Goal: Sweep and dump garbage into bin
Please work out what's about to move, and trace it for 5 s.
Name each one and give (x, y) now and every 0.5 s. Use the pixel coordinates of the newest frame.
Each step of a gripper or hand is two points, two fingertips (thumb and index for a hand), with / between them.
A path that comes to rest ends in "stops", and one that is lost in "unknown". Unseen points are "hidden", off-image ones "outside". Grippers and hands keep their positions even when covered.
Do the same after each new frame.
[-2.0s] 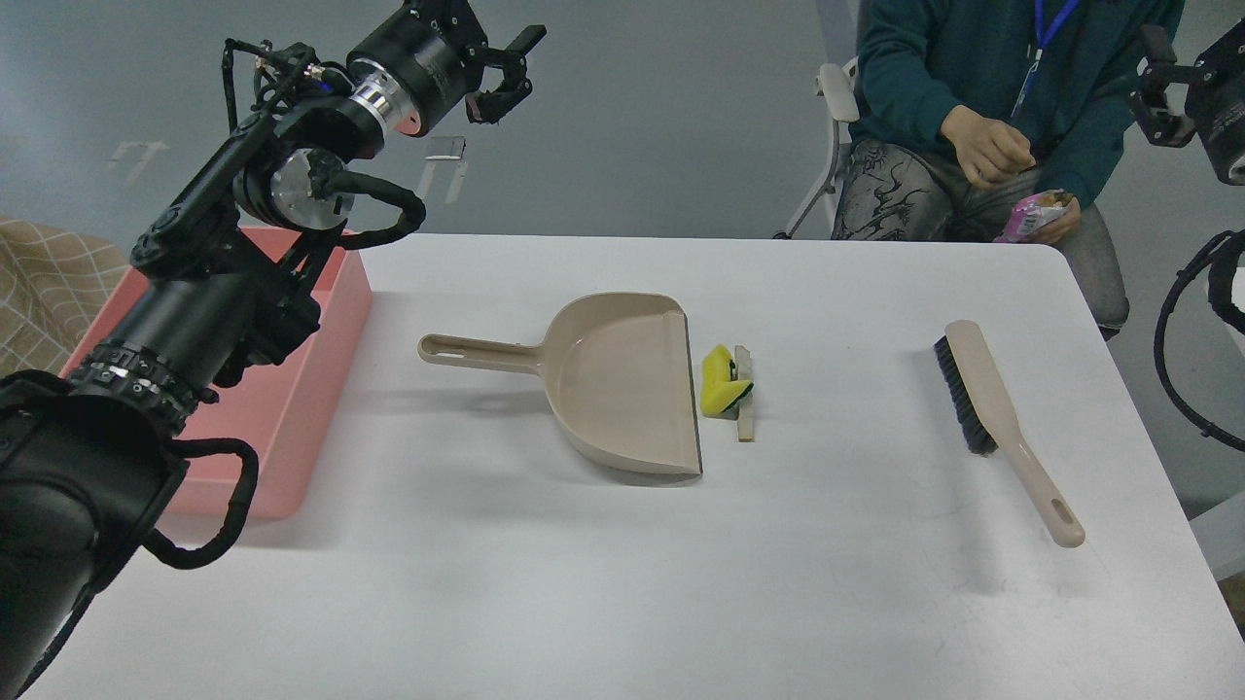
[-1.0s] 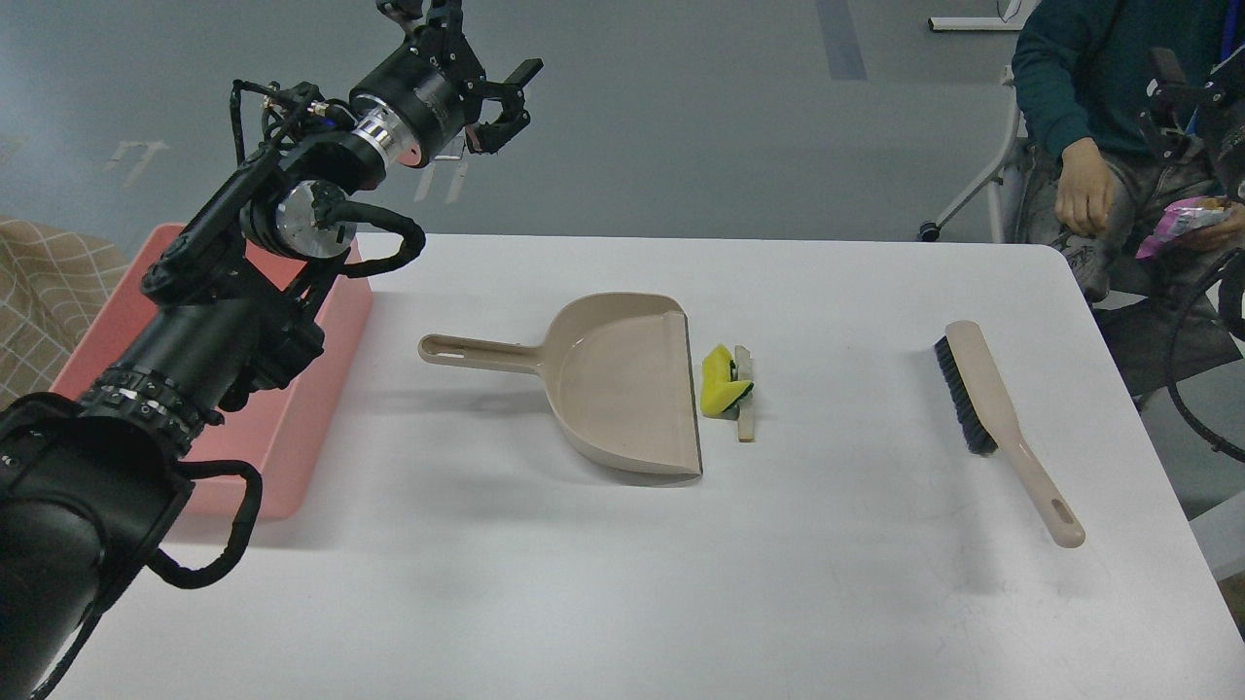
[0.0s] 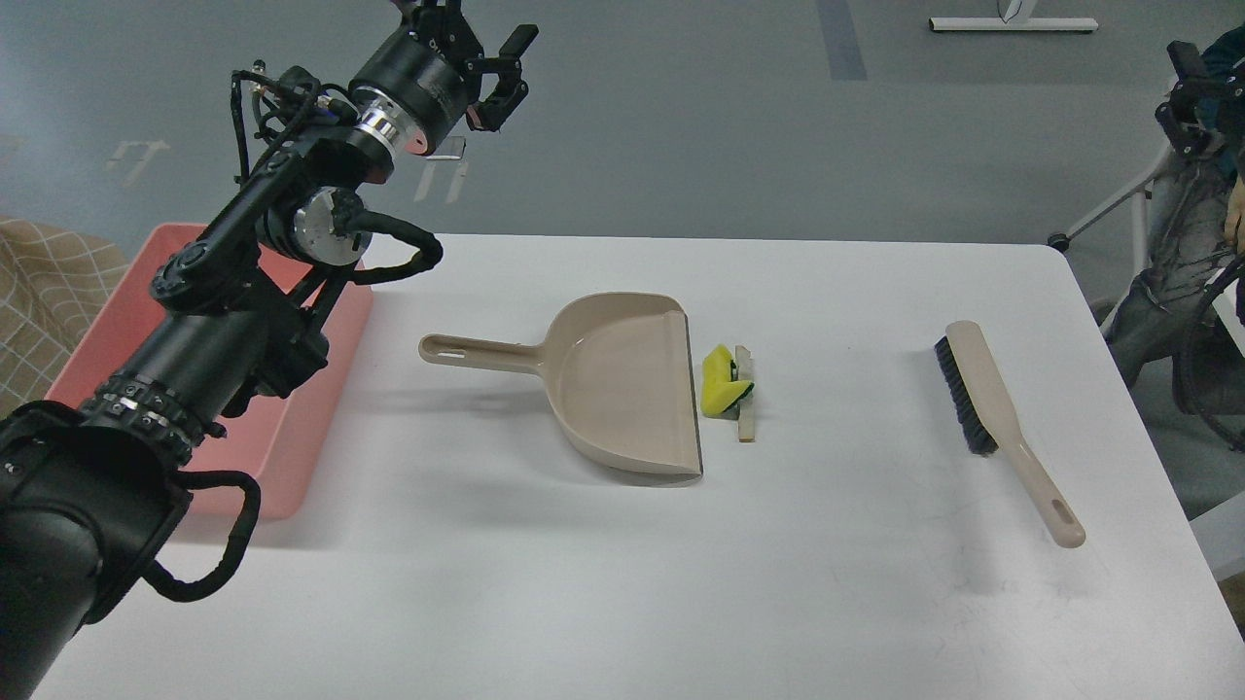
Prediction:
robot's left gripper: outside/(521, 28) outside/(537, 35) (500, 86)/(511, 172) (499, 305)/(473, 350) (495, 334)/(467, 380) (491, 345)/(465, 394) (500, 319)/(476, 368) (495, 342)/(495, 342) (497, 334)/(497, 334) (502, 322)/(502, 322) (508, 315)/(508, 315)
robot's right gripper: outside/(1181, 45) outside/(1176, 49) outside/(1174, 48) outside/(1159, 56) outside/(1158, 62) outside/(1157, 64) outside/(1155, 66) outside/(1156, 64) outside/(1152, 89) (1162, 210)/(1188, 278) (1058, 445)/(1122, 472)

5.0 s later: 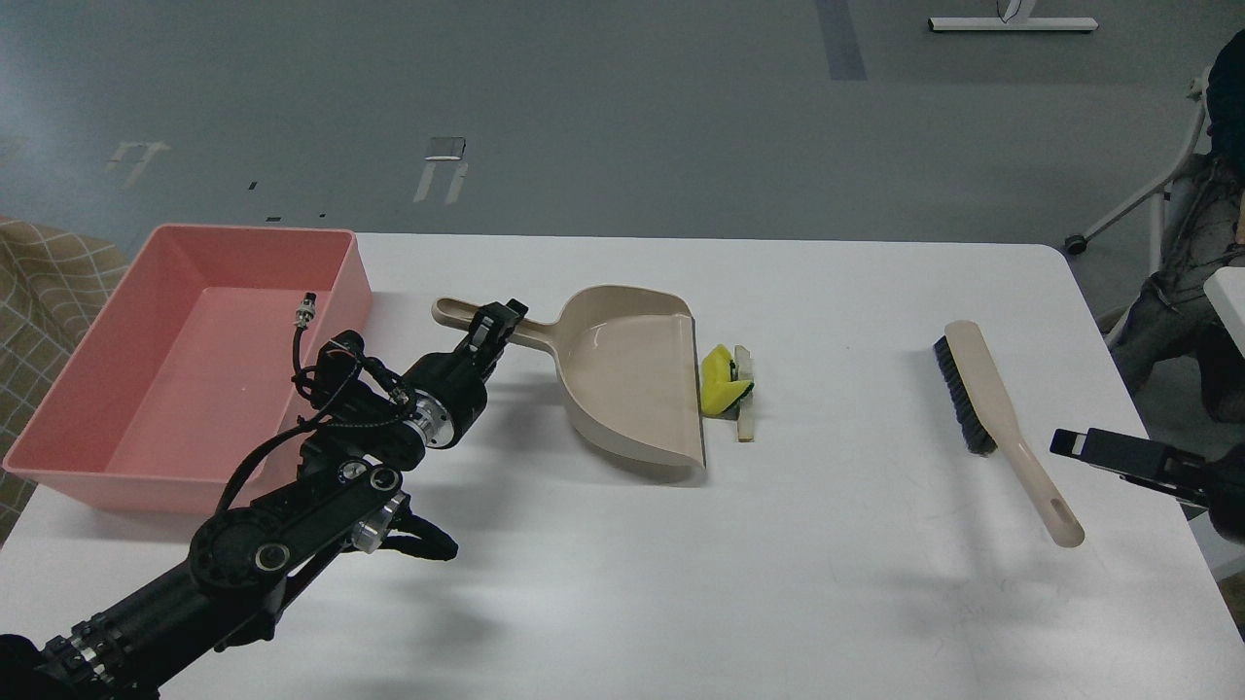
beige dustpan: (611, 369) (613, 368) (613, 367) (611, 367) (610, 368) (600, 373) (599, 380) (597, 379) (608, 381) (609, 381) (630, 330)
beige hand brush with black bristles: (998, 420) (998, 420) (998, 420) (997, 420) (992, 415) (972, 393) (887, 382) (781, 385) (670, 373) (799, 315) (871, 354)
yellow and green sponge piece: (724, 381) (724, 381) (724, 381) (724, 381) (724, 381) (724, 381) (724, 381) (720, 383) (627, 396) (651, 385) (674, 332)
piece of white bread: (745, 395) (745, 395) (745, 395) (745, 395) (745, 395) (745, 395) (745, 395) (745, 397) (654, 391) (670, 400) (699, 342)
robot's right gripper: (1056, 448)/(1121, 474) (1028, 477)/(1091, 490) (1015, 484)/(1055, 491) (1016, 491)/(1040, 496) (1026, 491)/(1026, 491) (1003, 465)/(1003, 465) (928, 458)/(928, 458) (814, 458)/(814, 458) (701, 452)/(701, 452) (826, 386)/(826, 386) (900, 427)/(900, 427)

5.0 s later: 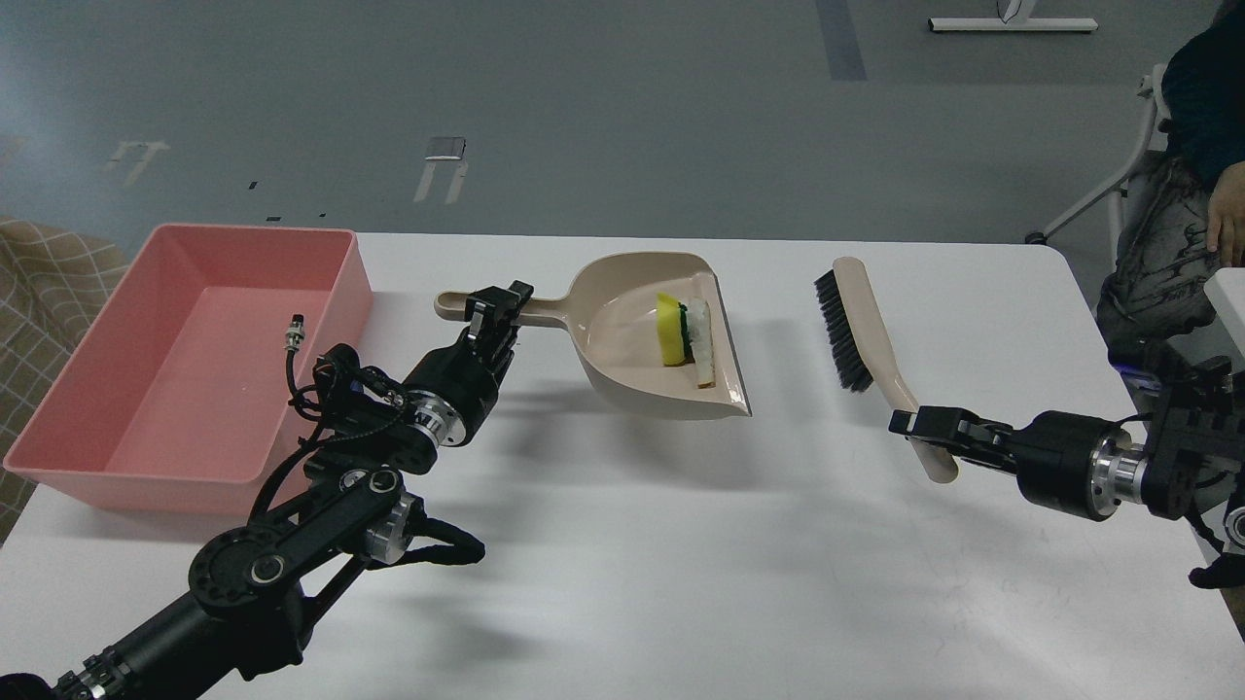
beige dustpan: (630, 329) (599, 210) (364, 121) (138, 258) (85, 317) (39, 307) (12, 207) (281, 96) (601, 261) (608, 339) (615, 340)
beige hand brush with black bristles: (873, 356) (868, 379) (865, 380) (864, 374) (864, 373) (860, 373) (863, 370) (890, 366) (919, 382) stops
yellow and green sponge piece: (675, 331) (638, 206) (364, 117) (94, 272) (52, 311) (111, 313) (268, 333) (280, 334) hidden (280, 334) (280, 334)
piece of white bread: (700, 340) (671, 208) (411, 109) (141, 259) (87, 311) (150, 315) (277, 377) (288, 383) stops
hand on the left: (1241, 233)/(1229, 262) (1241, 224)/(1227, 251) (1243, 198)/(1241, 222) outside outside (1235, 237)/(1214, 259) (1226, 296)/(1210, 319) (1218, 288)/(1202, 311) (1212, 253)/(1193, 274) (1137, 208)/(1120, 226) (1093, 199)/(1075, 218)
robot's left gripper: (516, 297)/(516, 297) (453, 188)/(453, 188) (170, 123)/(170, 123) outside outside outside outside outside (493, 215)/(493, 215) (499, 294)/(499, 294) (499, 293)/(499, 293)
robot's right gripper: (901, 428)/(901, 428) (895, 451)/(895, 451) (894, 451)/(894, 451) (893, 446)/(893, 446) (892, 445)/(892, 445) (889, 445)/(889, 445) (892, 441)/(892, 441) (918, 440)/(918, 440) (947, 454)/(947, 454) stops

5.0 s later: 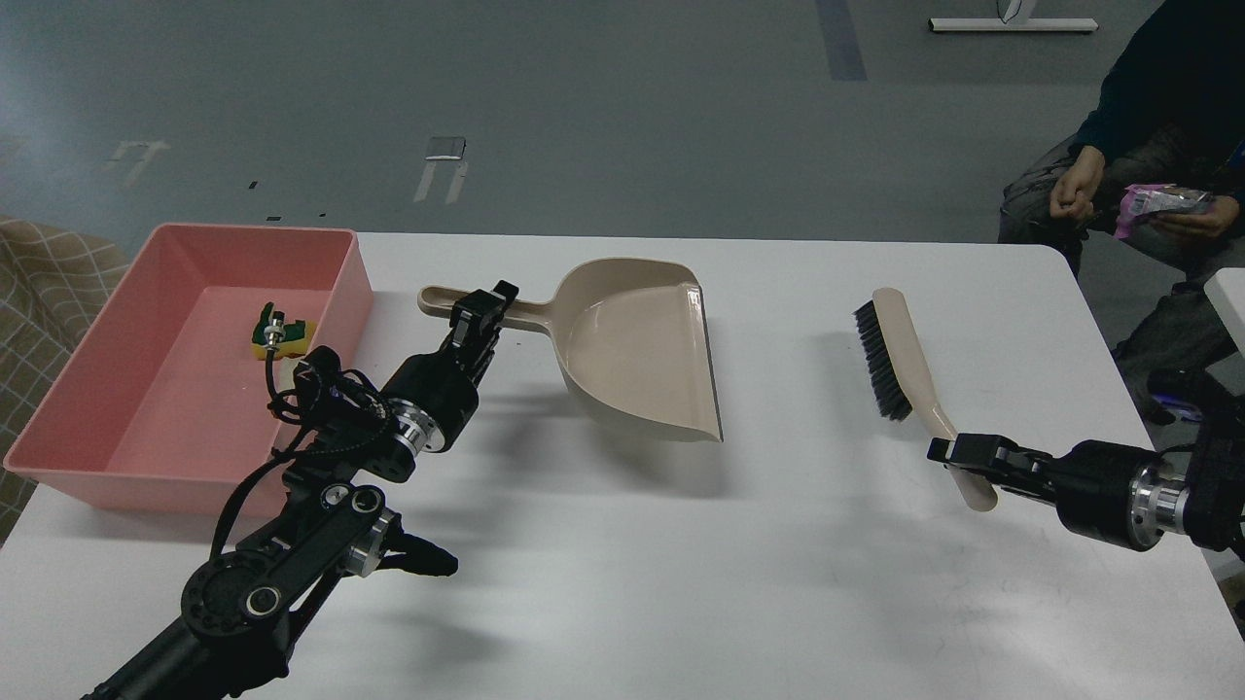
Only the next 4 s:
beige dustpan: (615, 340) (624, 377) (609, 393) stops
beige hand brush with black bristles: (912, 385) (912, 387) (912, 387) (912, 387) (903, 408) (903, 412) (891, 415) stops
hand on the left: (1091, 198)/(1074, 218) (1091, 198)/(1074, 218) (1091, 198)/(1074, 218) (1100, 189)/(1085, 205) (1076, 165)/(1059, 181) (978, 138)/(959, 153) (949, 121)/(931, 136) (930, 119)/(912, 135) (918, 117)/(899, 132)
hand on the right: (1187, 200)/(1155, 220) (1191, 206)/(1161, 227) (1191, 204)/(1161, 226) (1183, 206)/(1152, 227) (1138, 190)/(1107, 208) (1039, 145)/(1014, 155) (987, 135)/(964, 143) (967, 133)/(944, 141) (945, 130)/(924, 138)
robot's left gripper: (499, 294)/(499, 294) (518, 323)/(518, 323) (513, 318)/(492, 363) (522, 382)/(494, 425) (492, 389)/(465, 430) (499, 359)/(474, 401) (476, 367)/(452, 409) (379, 215)/(377, 274) outside
robot's right gripper: (940, 456)/(940, 456) (939, 459)/(939, 459) (939, 458)/(939, 458) (939, 458)/(939, 458) (935, 479)/(937, 480) (933, 470)/(968, 488) (951, 458)/(1004, 485) (1060, 226)/(1087, 282) outside/(1048, 44)

